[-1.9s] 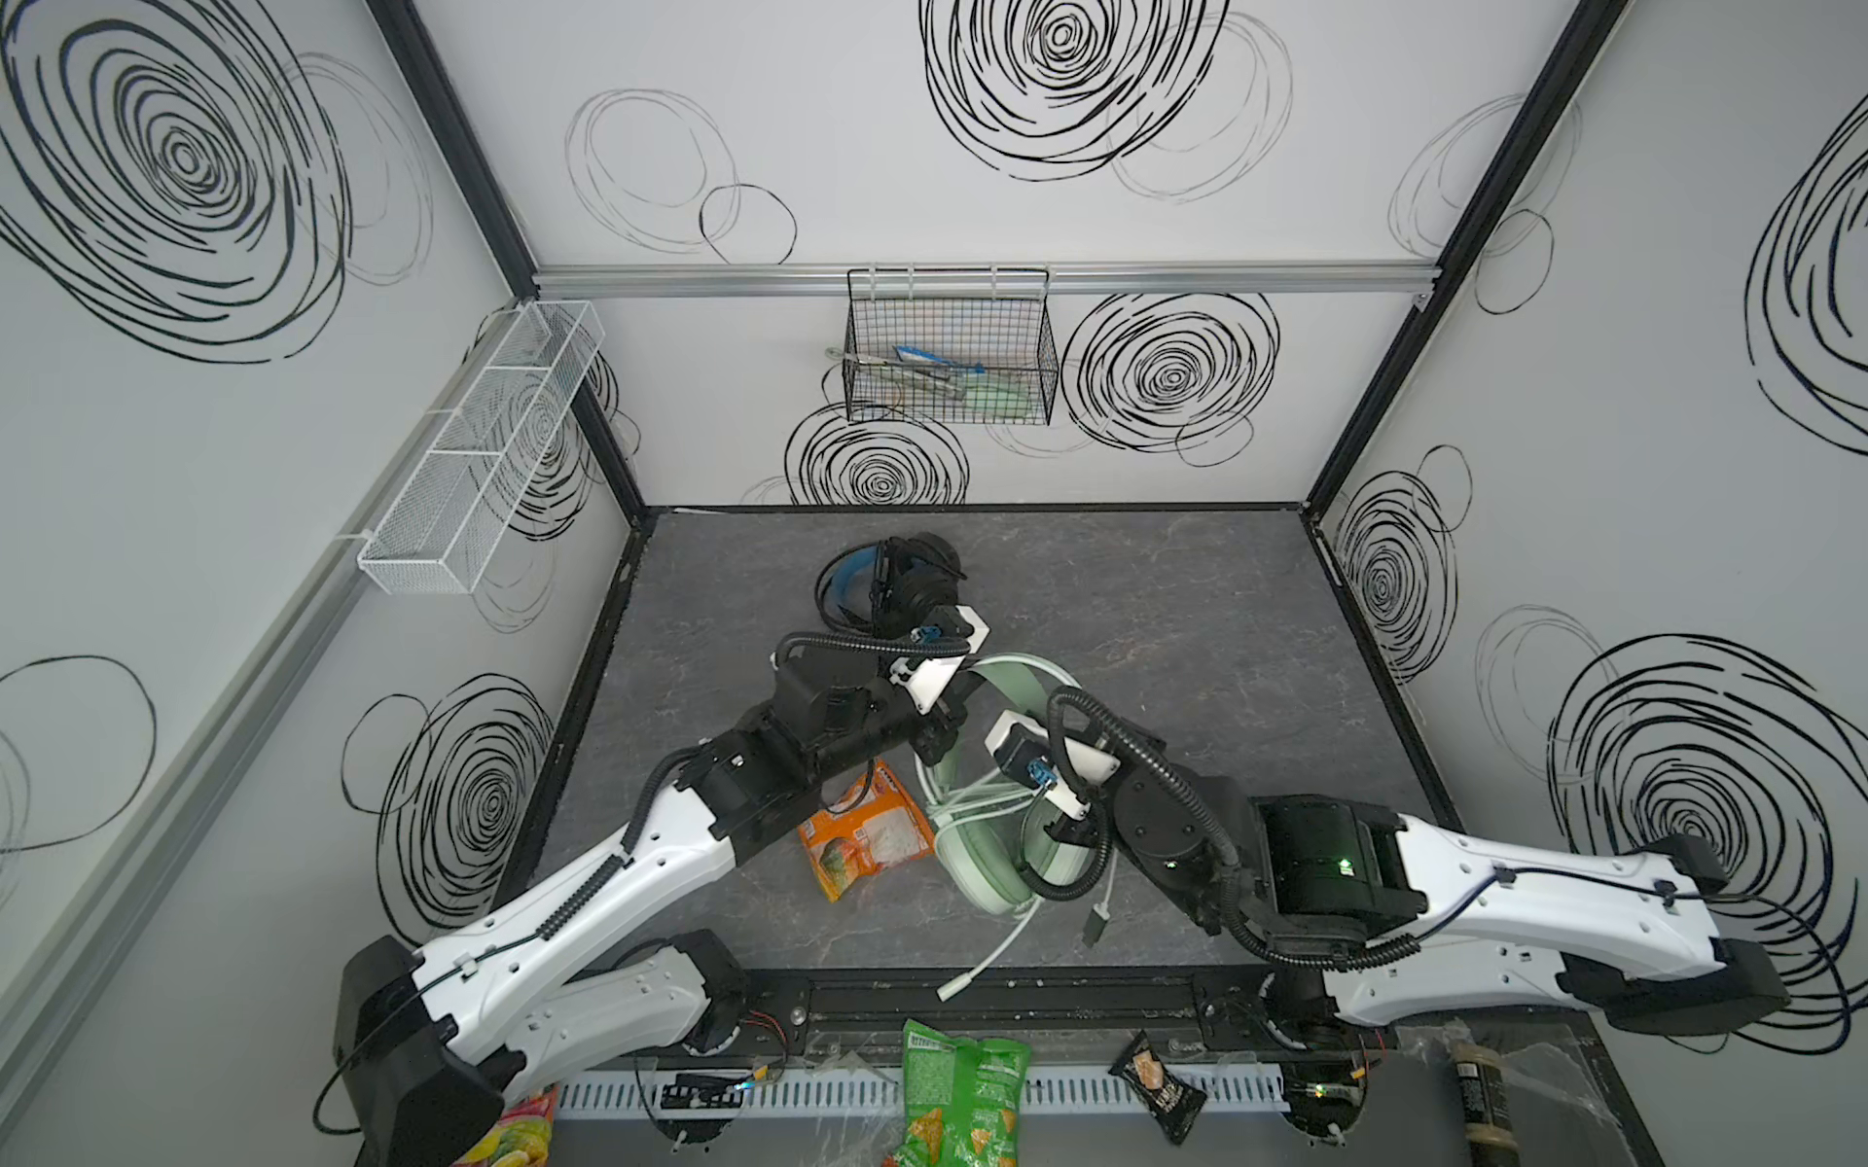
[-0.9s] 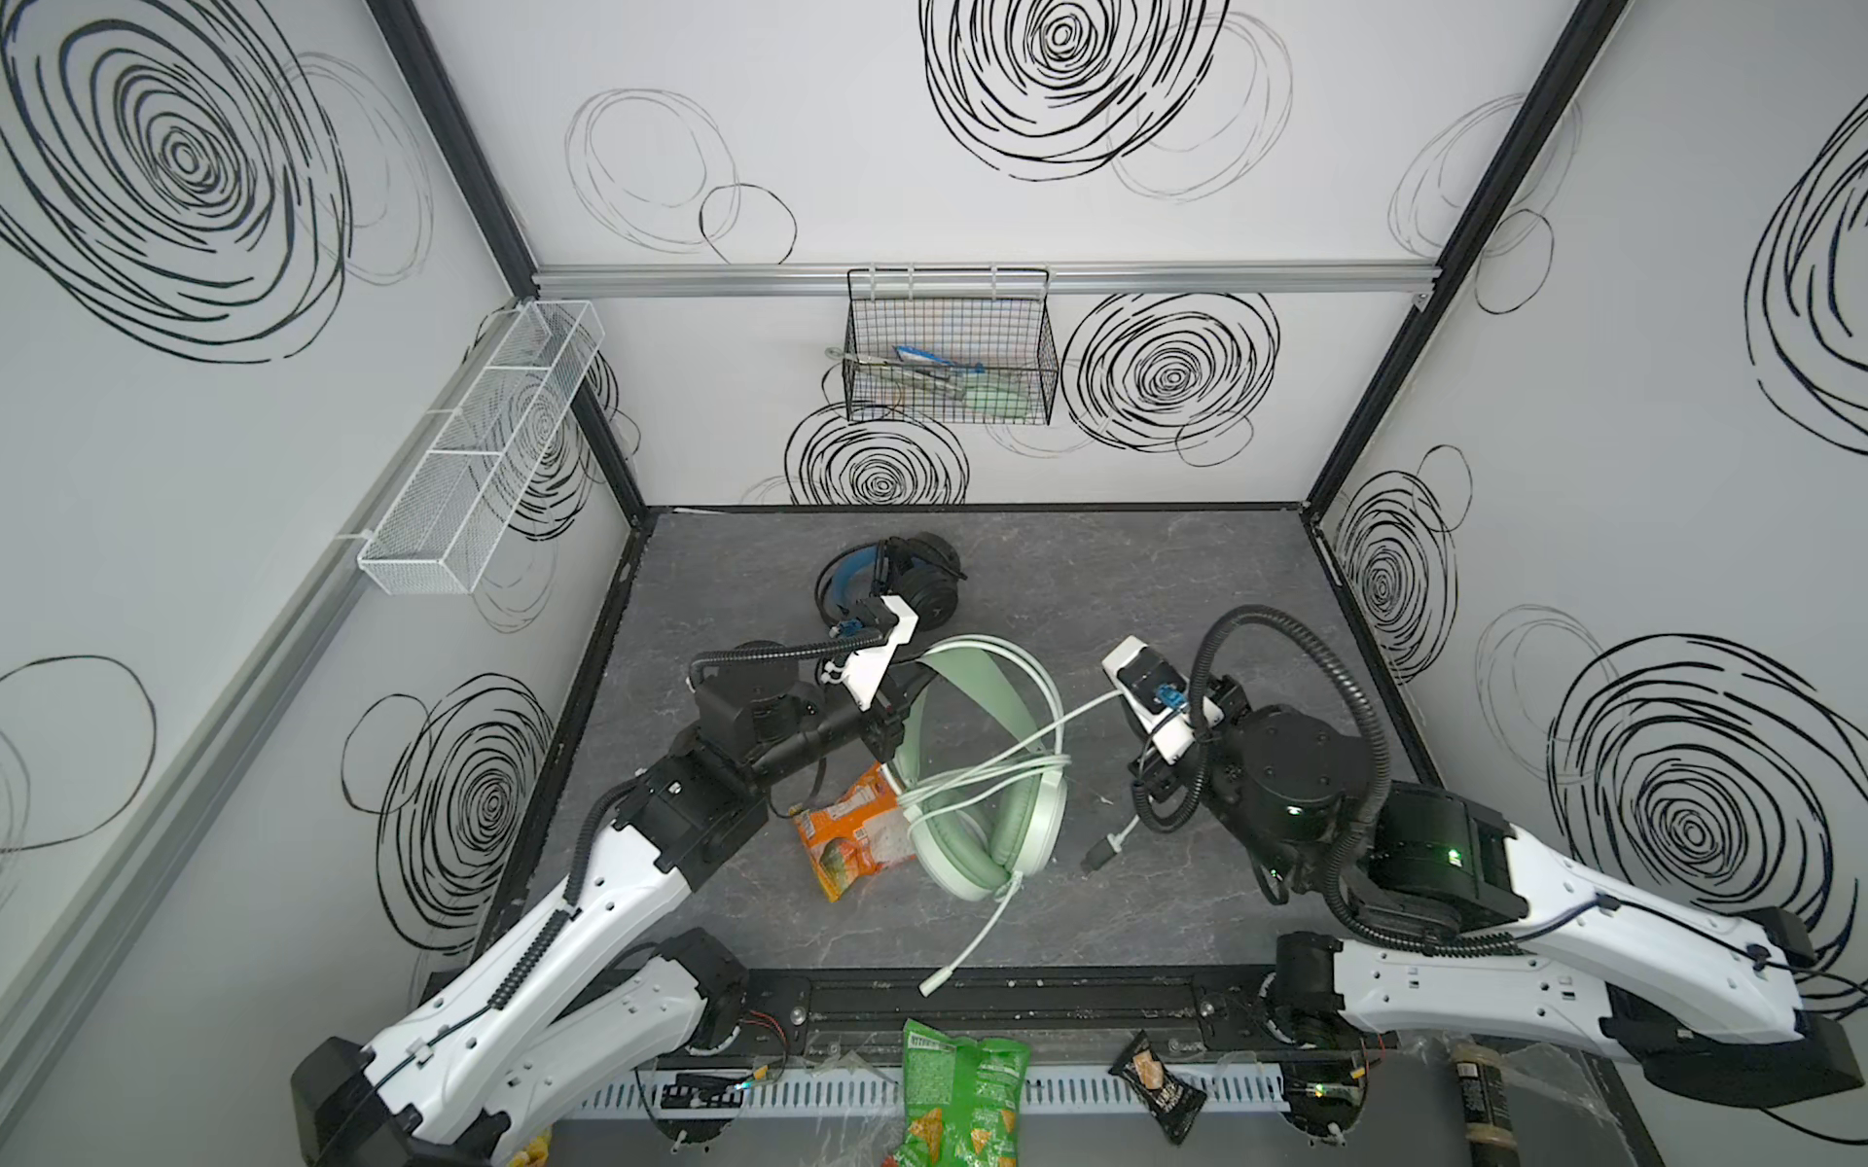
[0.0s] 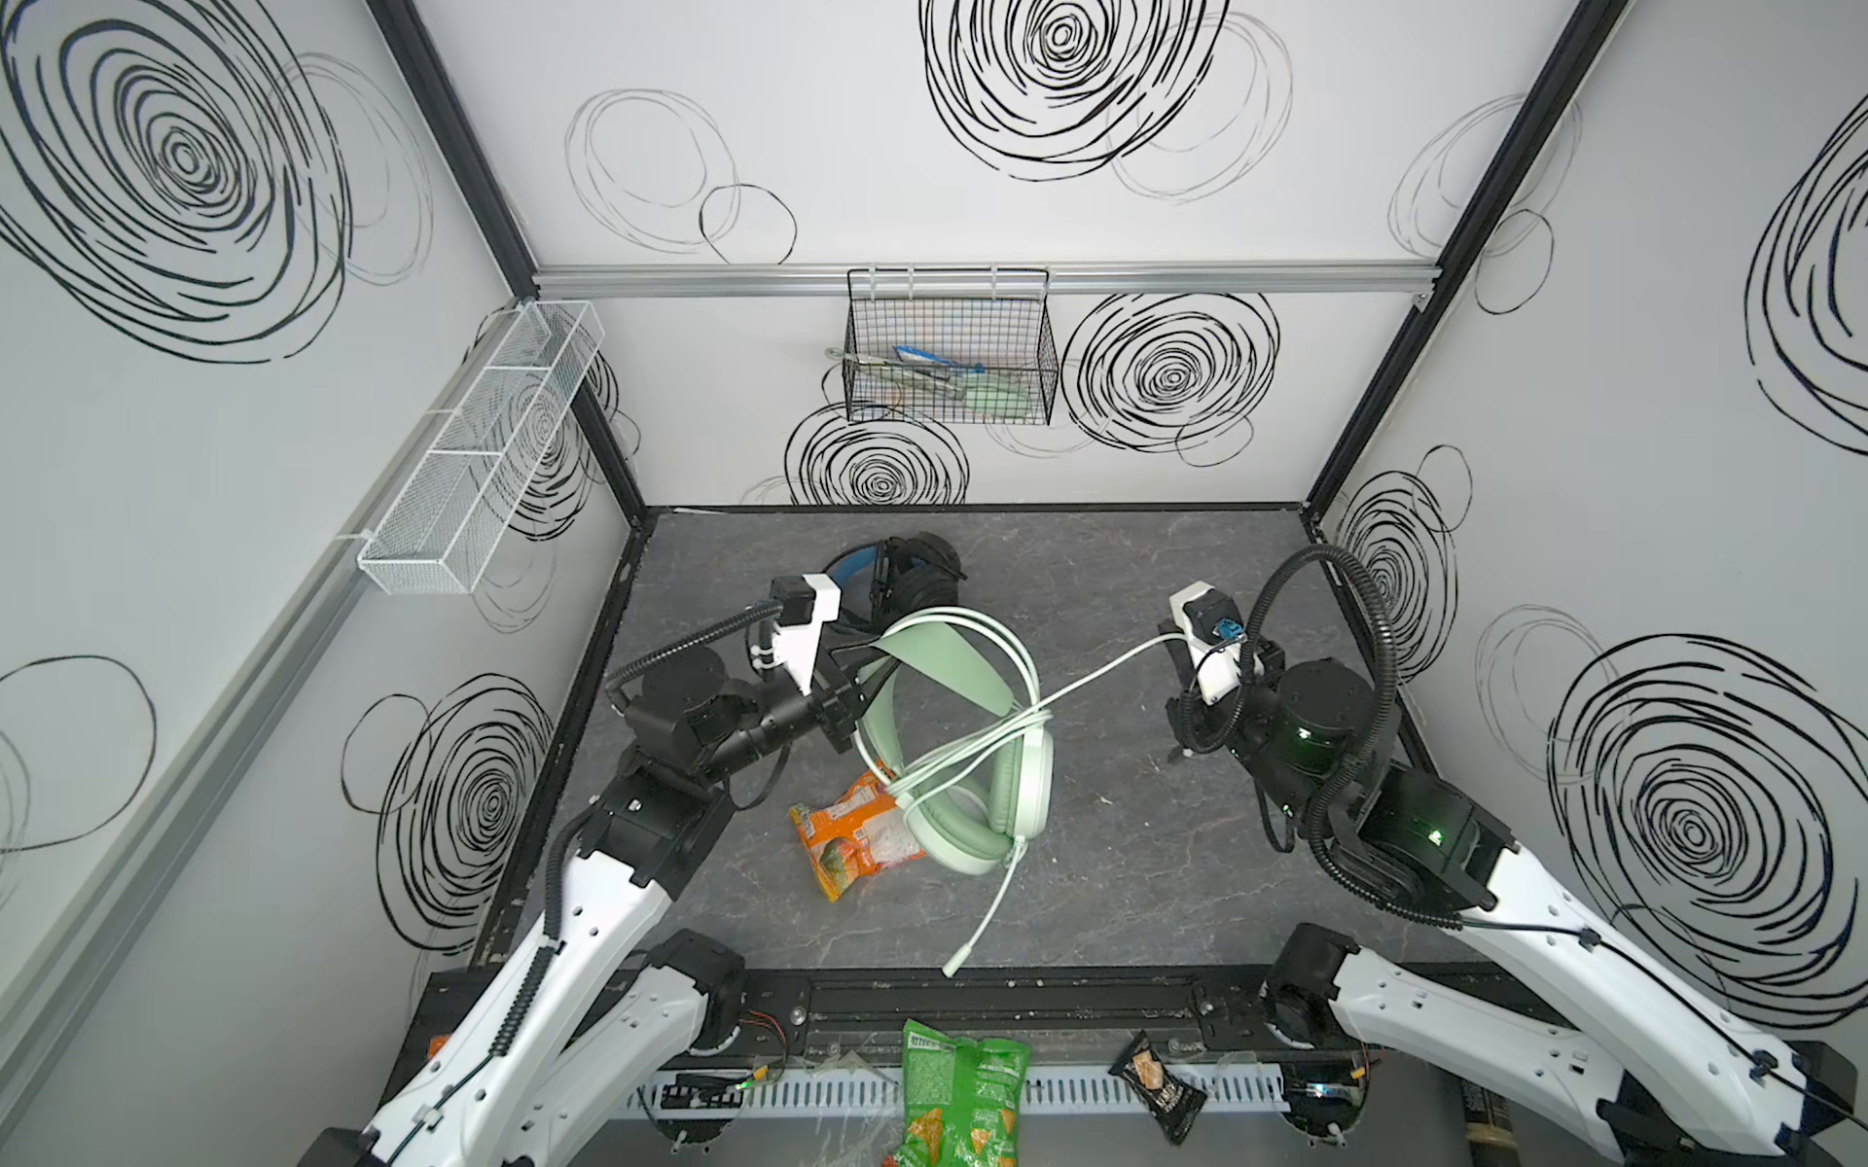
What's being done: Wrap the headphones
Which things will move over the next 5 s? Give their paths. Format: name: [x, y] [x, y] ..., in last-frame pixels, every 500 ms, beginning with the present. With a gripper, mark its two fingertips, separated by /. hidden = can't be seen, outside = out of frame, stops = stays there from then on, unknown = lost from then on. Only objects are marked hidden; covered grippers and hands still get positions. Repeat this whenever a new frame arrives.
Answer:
mint green headphones with cable: [957, 747] [957, 747] [1000, 742] [1042, 736] [1048, 699] [1045, 653] [1042, 607] [1034, 608] [1026, 609] [1019, 610] [1033, 627]
robot's left gripper: [907, 644]/[910, 646] [906, 638]/[908, 640] [930, 630]/[932, 633] [965, 617]/[966, 619] [956, 566]/[958, 567] [938, 542]/[940, 542] [923, 545]/[924, 544] [944, 558]/[946, 557] [927, 556]/[930, 555] stops
robot's right gripper: [1163, 625]/[1166, 623] [1121, 633]/[1123, 632] [1084, 659]/[1087, 656] [1072, 679]/[1075, 673] [1069, 692]/[1073, 684] [1060, 705]/[1064, 698] [1037, 727]/[1039, 724] [1010, 748]/[1013, 746] [996, 745]/[999, 743] stops

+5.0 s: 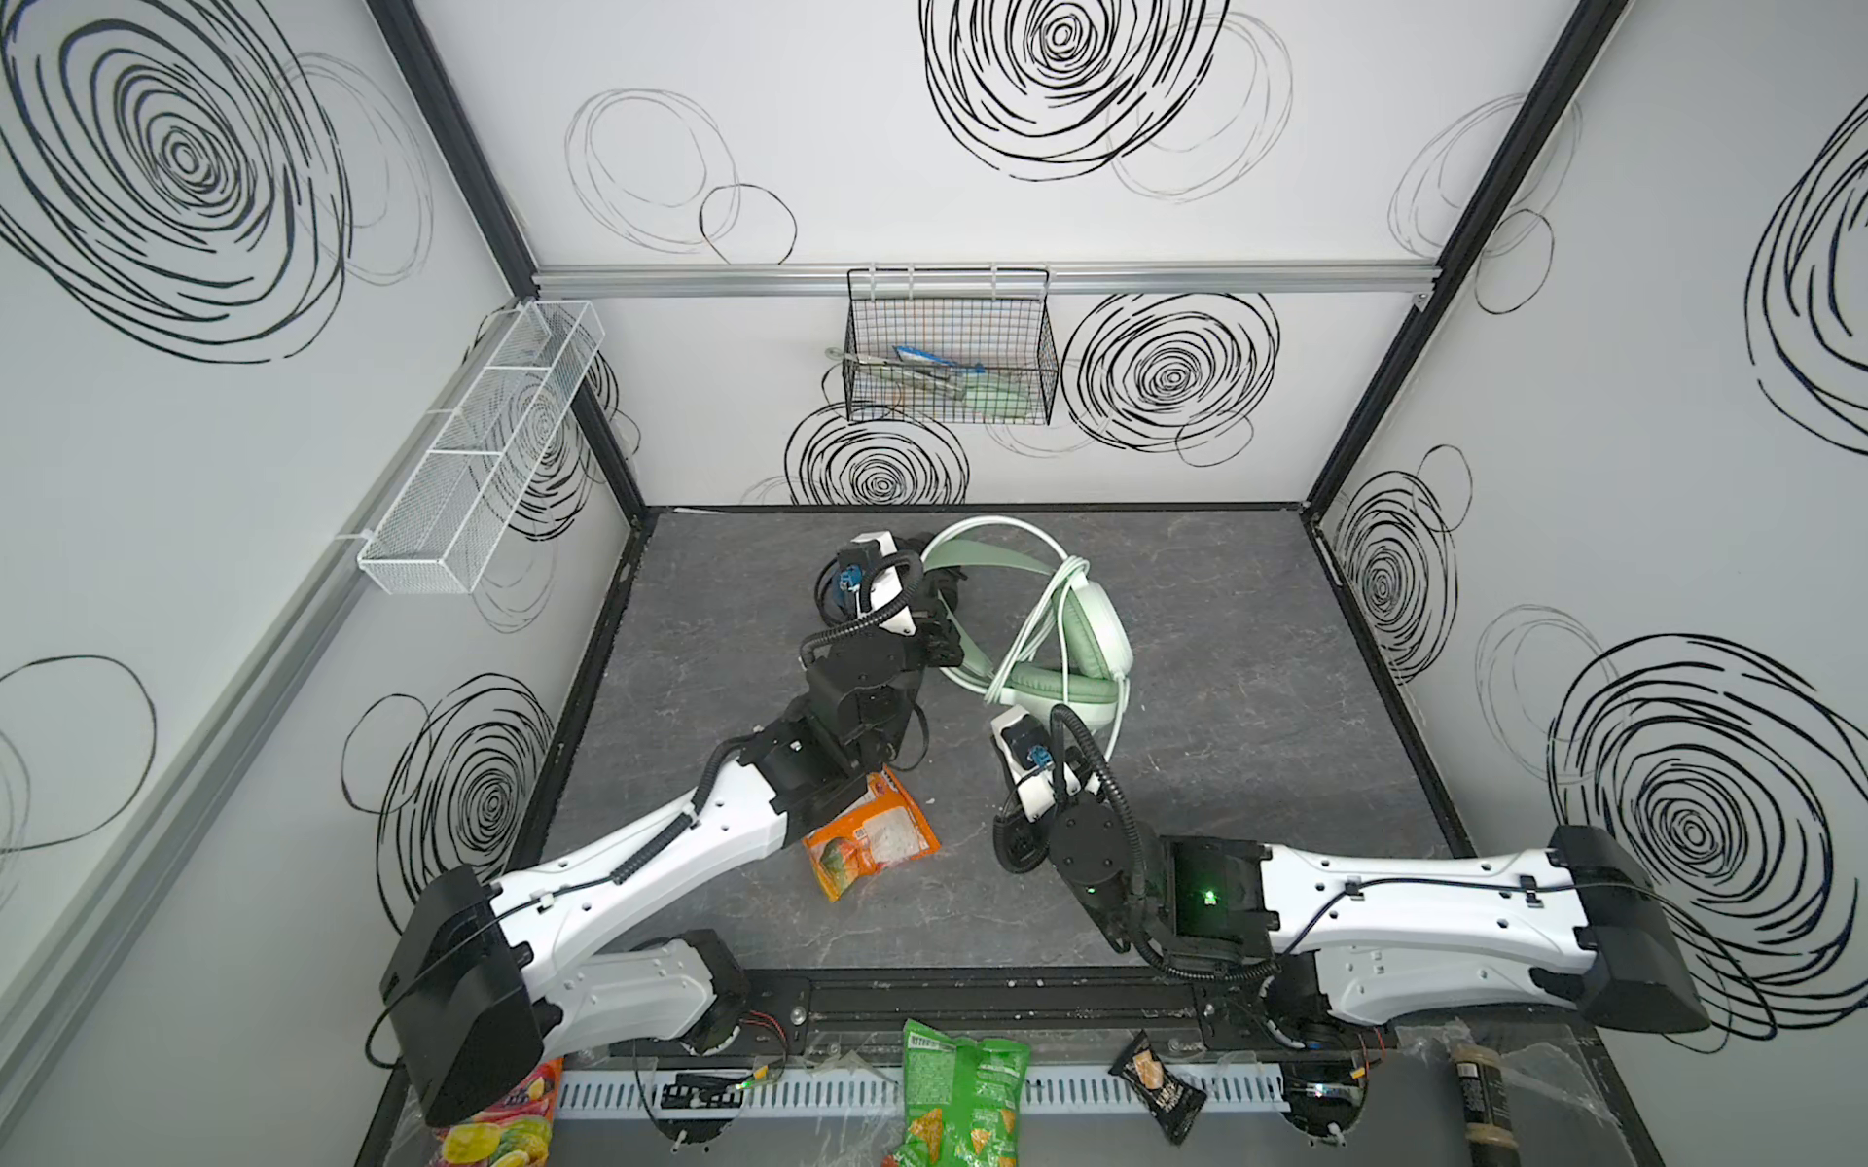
mint green headphones with cable: [1033, 627] [1036, 668] [1038, 705] [1030, 733] [1019, 745] [1019, 749] [1007, 753] [1007, 759] stops
robot's left gripper: [928, 569]/[932, 569] [944, 605]/[948, 606] [976, 638]/[980, 639] [976, 675]/[979, 676] [962, 681]/[965, 682] [952, 713]/[955, 713] [934, 717]/[937, 717] [930, 722]/[933, 722] stops
robot's right gripper: [994, 741]/[996, 740] [993, 762]/[995, 760] [985, 809]/[986, 806] [982, 860]/[985, 855] [1006, 835]/[1008, 833] [1010, 838]/[1012, 836] [1014, 846]/[1017, 844] [1008, 890]/[1028, 873] [1017, 931]/[1042, 912] [1021, 917]/[1034, 909] [1019, 932]/[1028, 923]

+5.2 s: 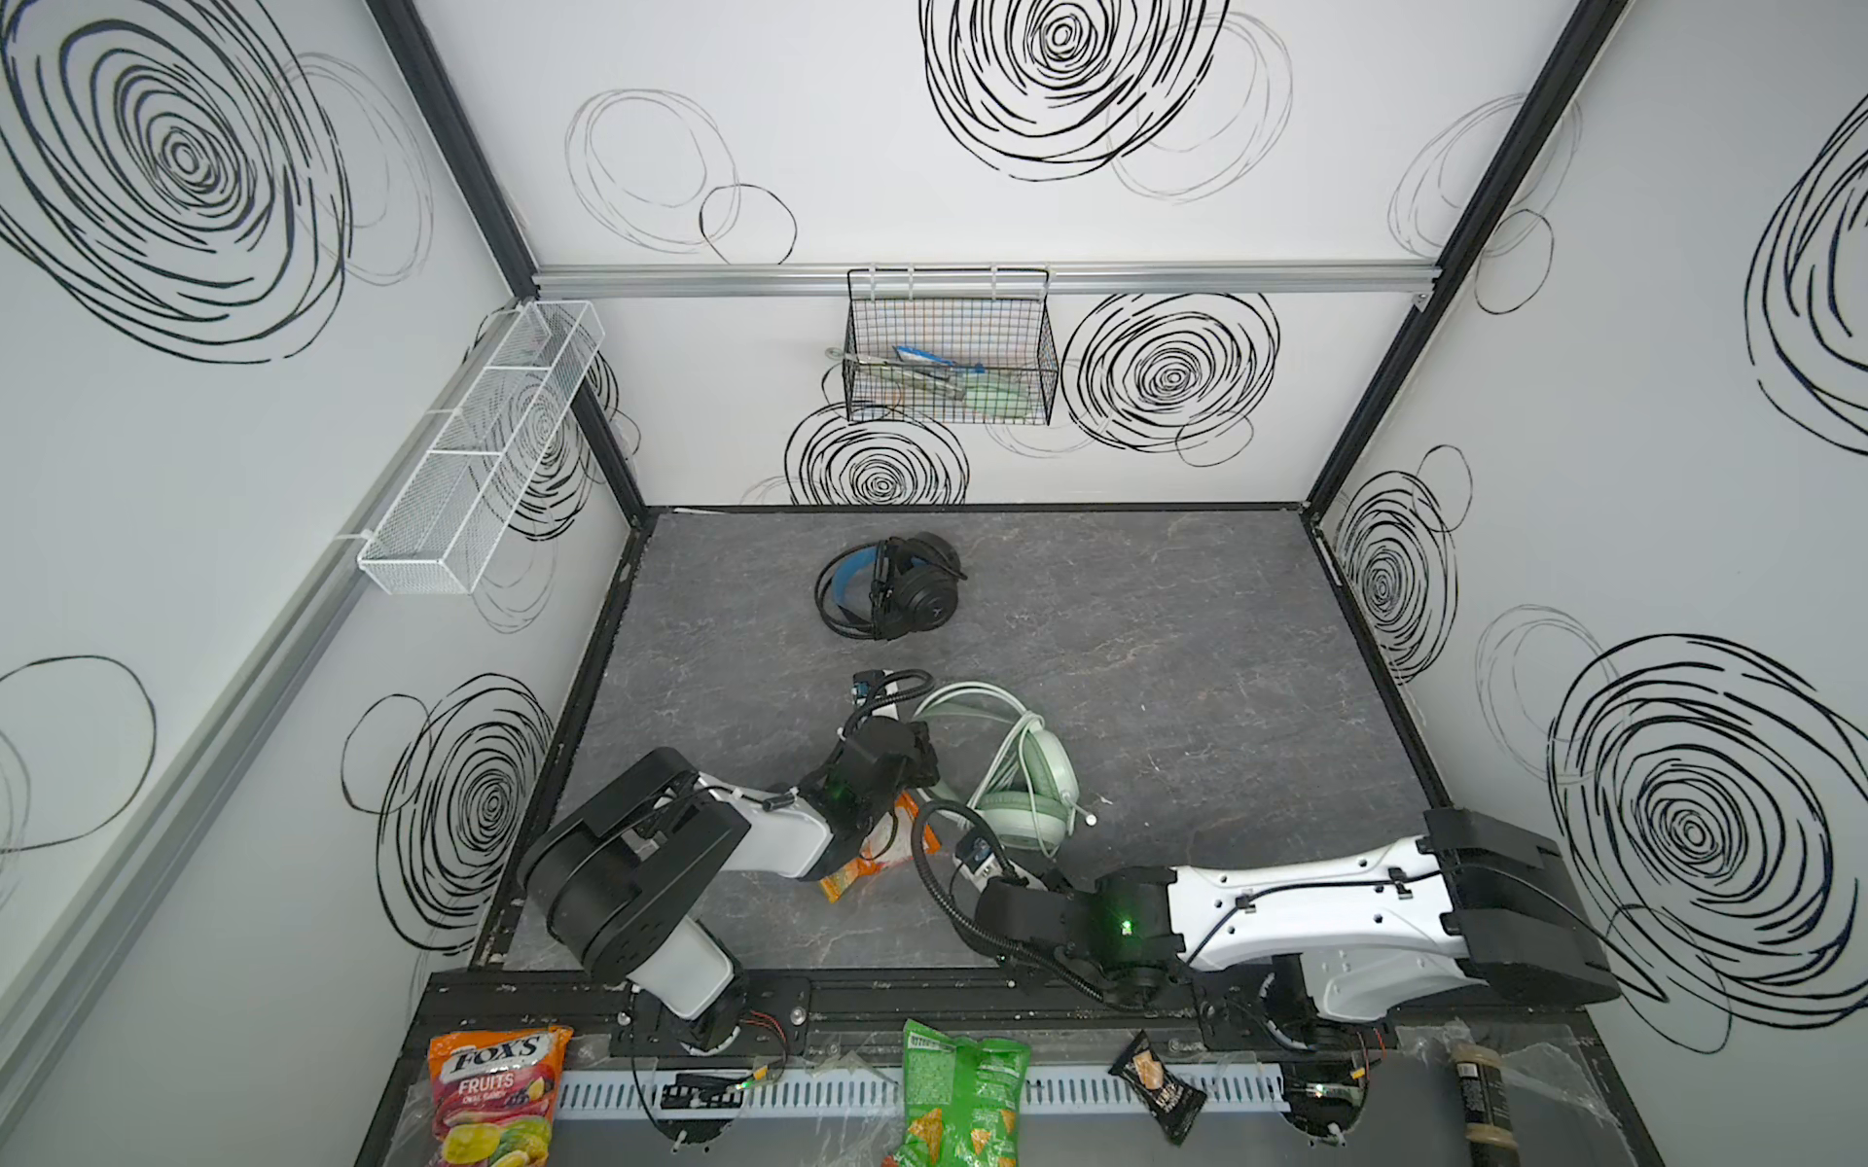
robot's right gripper: [997, 921]/[1005, 912] [991, 827]/[999, 819] [1005, 790]/[1013, 781] [1022, 752]/[1022, 752] [1010, 725]/[1010, 725] [987, 790]/[1005, 770] [1030, 975]/[1052, 950] [1027, 945]/[1054, 924] [1032, 929]/[1041, 923] [988, 921]/[993, 917] [1004, 837]/[1008, 833]

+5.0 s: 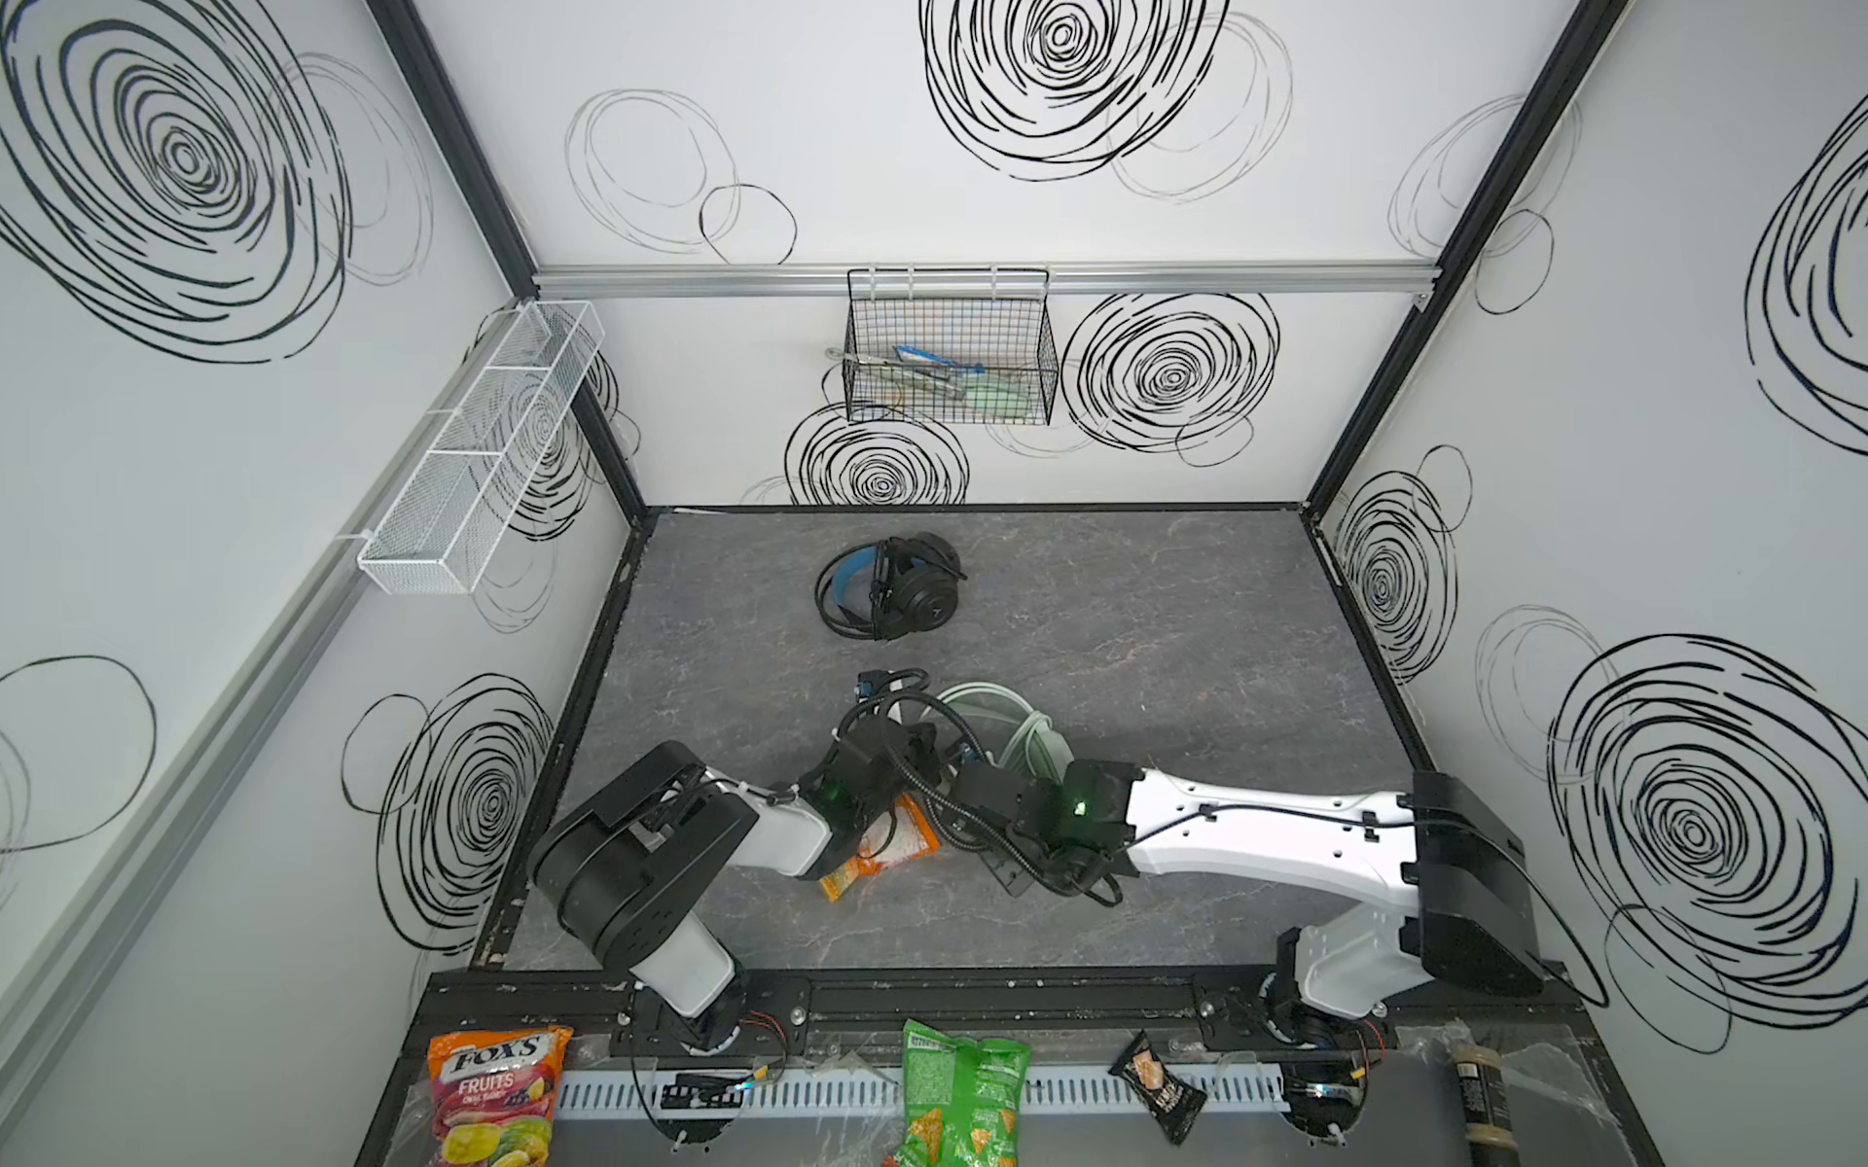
mint green headphones with cable: [1004, 767] [1001, 759] [1006, 742] [1012, 732] [1017, 721] [1019, 718] [1019, 718] [1021, 720] [1027, 747] [1053, 717] [1096, 623]
robot's left gripper: [934, 732]/[936, 732] [939, 726]/[942, 726] [943, 713]/[946, 712] [946, 707]/[948, 707] [950, 701]/[952, 701] [950, 701]/[953, 700] [948, 701]/[951, 701] [950, 707]/[953, 707] [953, 728]/[955, 727] [986, 683]/[989, 683] [1046, 591]/[1048, 590]
robot's right gripper: [1007, 830]/[1011, 826] [1013, 788]/[1017, 783] [1025, 760]/[1029, 756] [1034, 744]/[1037, 740] [1039, 732]/[1048, 719] [1036, 727]/[1049, 707] [1031, 728]/[1043, 710] [1027, 721]/[1042, 702] [1018, 715]/[1048, 681] [1102, 619]/[1181, 588] [1176, 597]/[1256, 584]

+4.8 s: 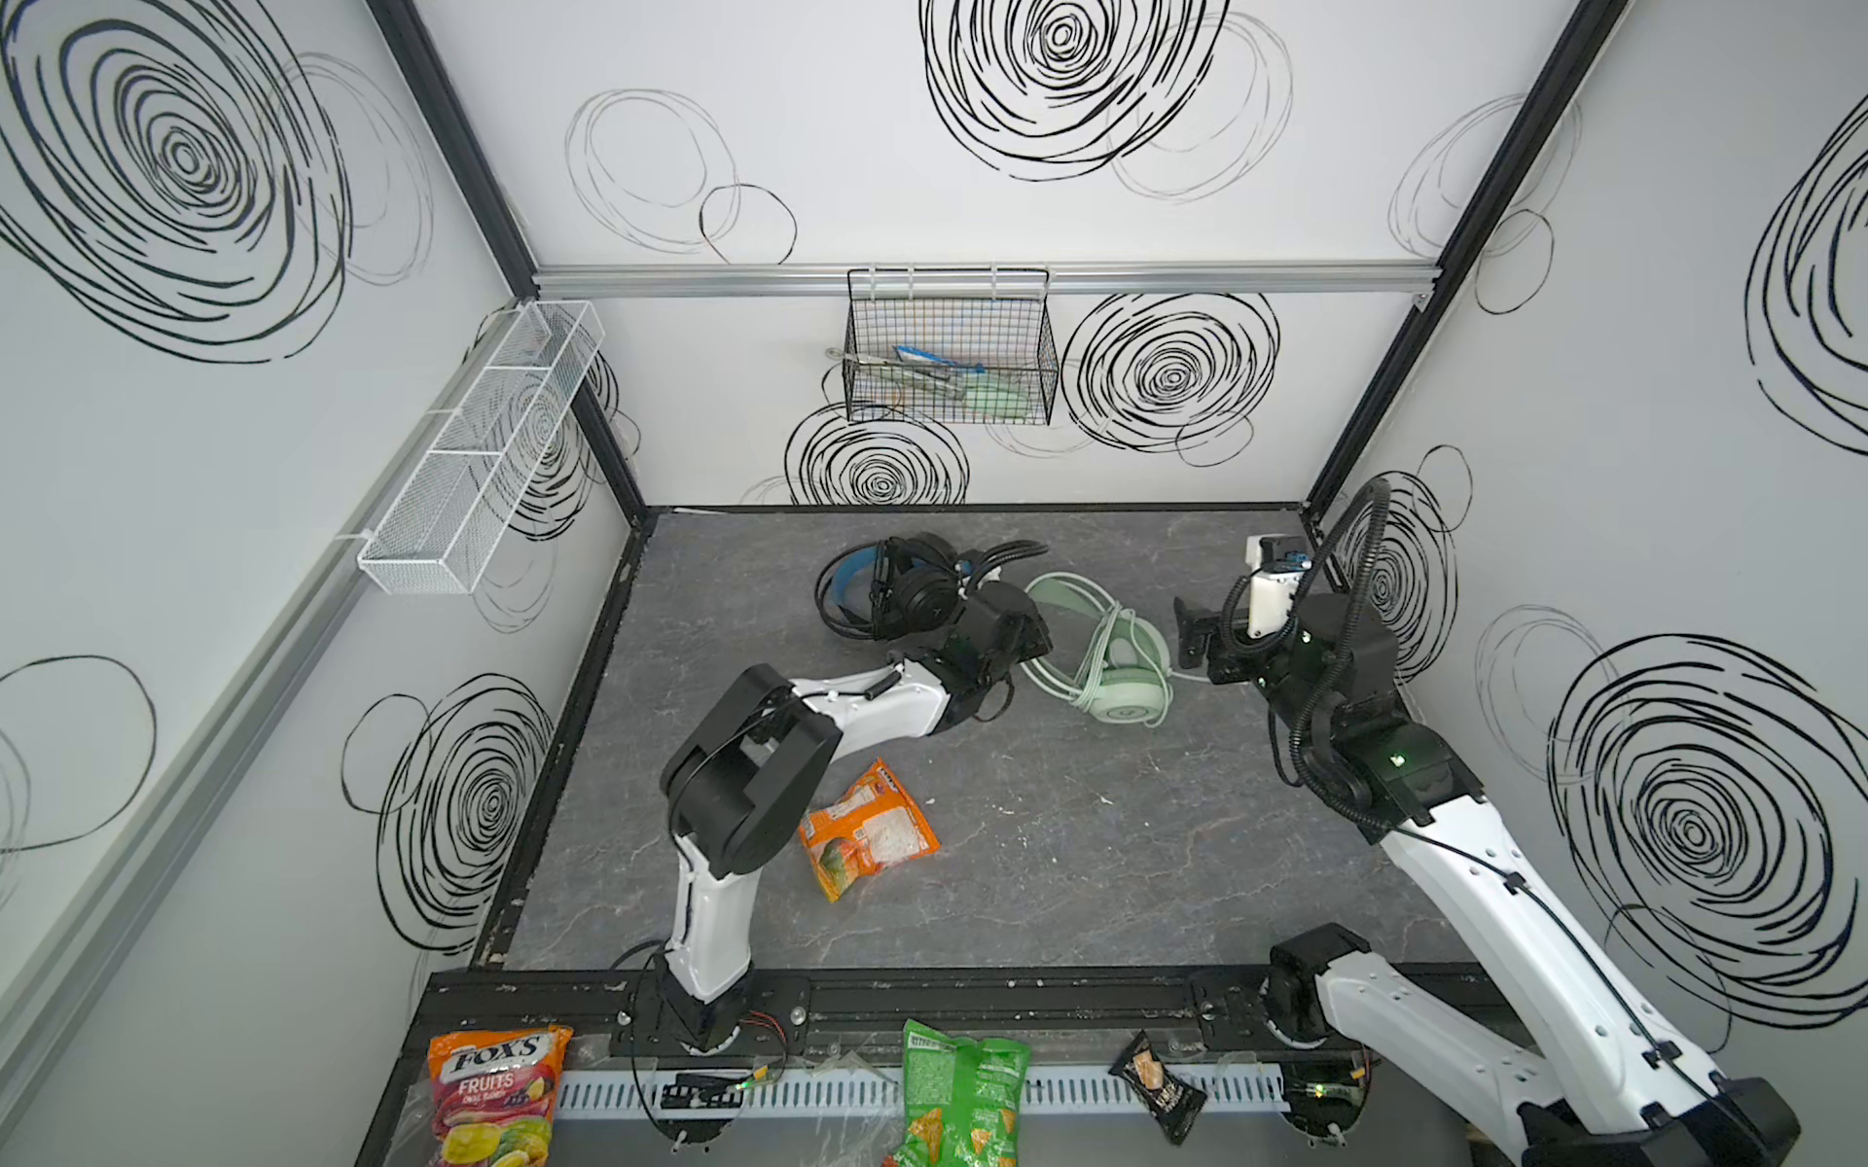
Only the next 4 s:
mint green headphones with cable: [1097, 651] [1094, 581] [1085, 581] [1075, 583] [1065, 586] stops
robot's left gripper: [1036, 615]/[1038, 614] [1036, 562]/[1038, 561] [1014, 571]/[1033, 556] [995, 566]/[1044, 535] [997, 551]/[1055, 528] [853, 611]/[925, 606] [706, 708]/[781, 691] [705, 684]/[776, 670] [717, 670]/[787, 662]
robot's right gripper: [1176, 600]/[1256, 587] [1167, 605]/[1246, 591] [1169, 602]/[1249, 590] [1178, 602]/[1259, 590] [1182, 608]/[1263, 597] [1206, 656]/[1281, 664] [1211, 678]/[1284, 689] [1206, 648]/[1278, 657] [1227, 644]/[1297, 659]

